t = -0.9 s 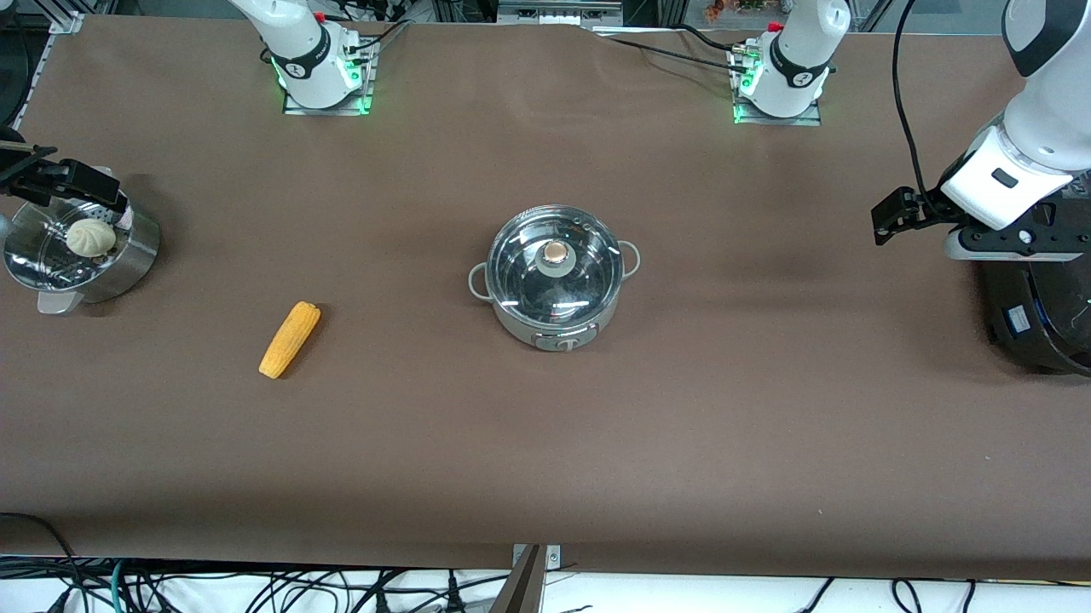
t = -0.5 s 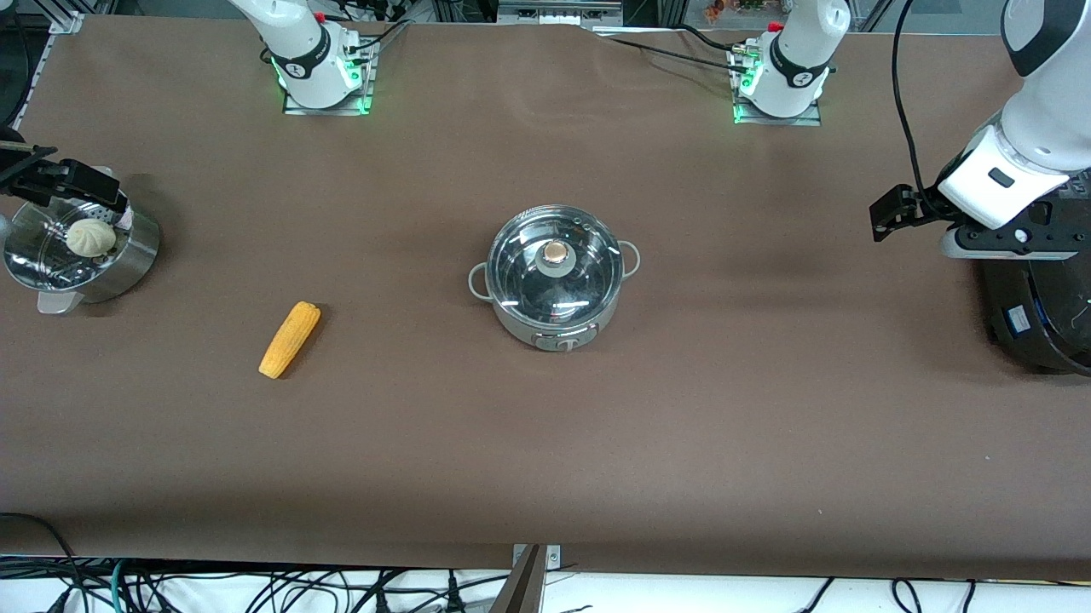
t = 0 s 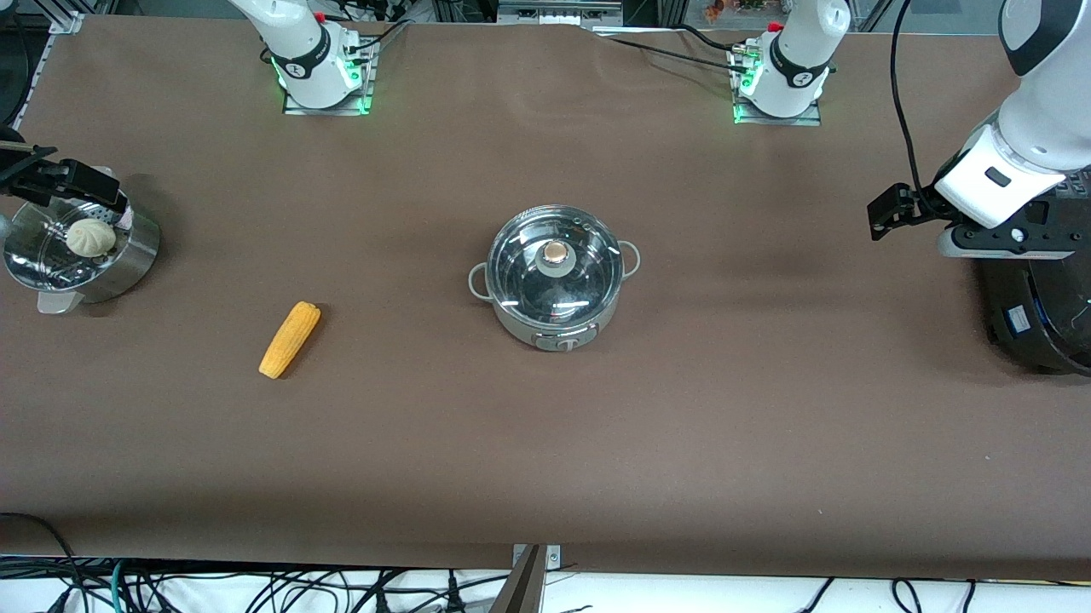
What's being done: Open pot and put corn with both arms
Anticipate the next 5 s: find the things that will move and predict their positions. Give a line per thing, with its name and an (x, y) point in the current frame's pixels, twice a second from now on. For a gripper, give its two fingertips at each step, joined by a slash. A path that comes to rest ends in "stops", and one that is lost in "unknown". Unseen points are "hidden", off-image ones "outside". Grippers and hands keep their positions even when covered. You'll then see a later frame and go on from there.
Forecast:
yellow corn cob: (290, 339) (290, 339) (290, 339) (290, 339) (290, 339) (290, 339) (290, 339) (290, 339) (309, 315) (394, 286) (518, 279)
glass pot lid with knob: (554, 266) (554, 266) (554, 266) (554, 266) (554, 266) (554, 266) (554, 266) (554, 266) (682, 263) (805, 290) (820, 333)
robot's left gripper: (875, 234)/(944, 235) (874, 230)/(943, 232) (874, 230)/(943, 232) (841, 226)/(909, 232) (639, 215)/(700, 220) (536, 263)/(589, 264) (526, 256)/(575, 259) (542, 255)/(568, 260) (638, 239)/(669, 239) (840, 279)/(872, 285) (806, 326)/(830, 334)
robot's right gripper: (51, 200)/(121, 206) (51, 200)/(121, 206) (51, 200)/(121, 206) (51, 200)/(120, 206) (95, 231)/(158, 236) (212, 316)/(259, 323) (263, 336)/(305, 344) (277, 333)/(312, 340) (281, 329)/(302, 329) (396, 261)/(416, 256) (513, 269)/(531, 264)

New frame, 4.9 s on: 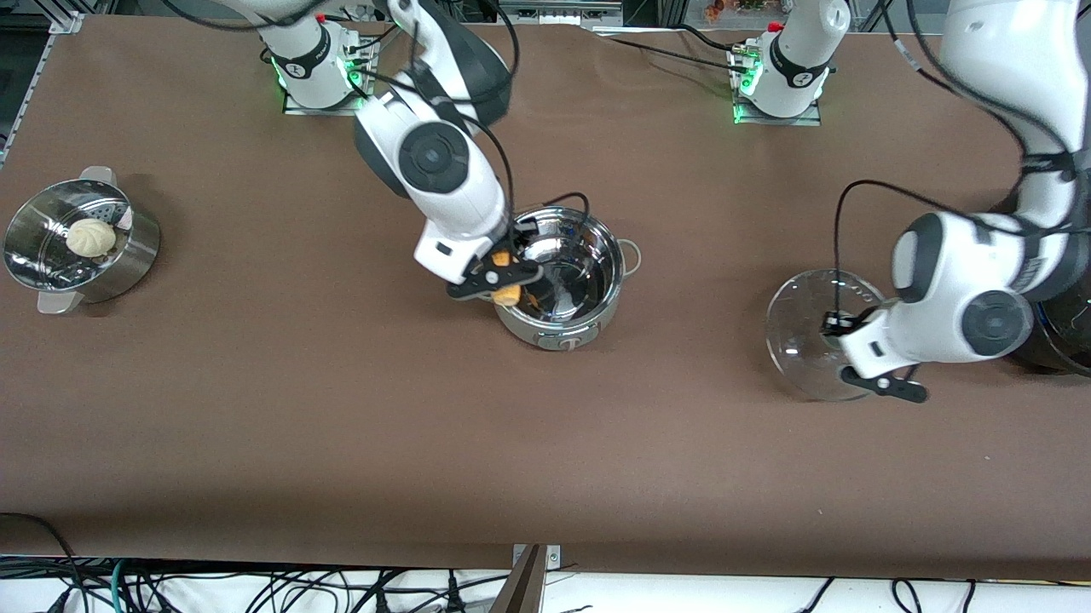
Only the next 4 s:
yellow corn cob: (505, 276) (550, 285) stops
glass pot lid with knob: (829, 334) (799, 331) stops
robot's left gripper: (827, 330)/(853, 337) (810, 324)/(849, 336) (882, 268)/(952, 278) (897, 251)/(970, 255) (895, 248)/(968, 253) stops
robot's right gripper: (495, 258)/(513, 253) (542, 273)/(559, 269) (542, 284)/(558, 280) (527, 284)/(567, 275) (373, 287)/(435, 281) (160, 297)/(224, 311) (79, 221)/(150, 229) (67, 220)/(137, 226) unknown

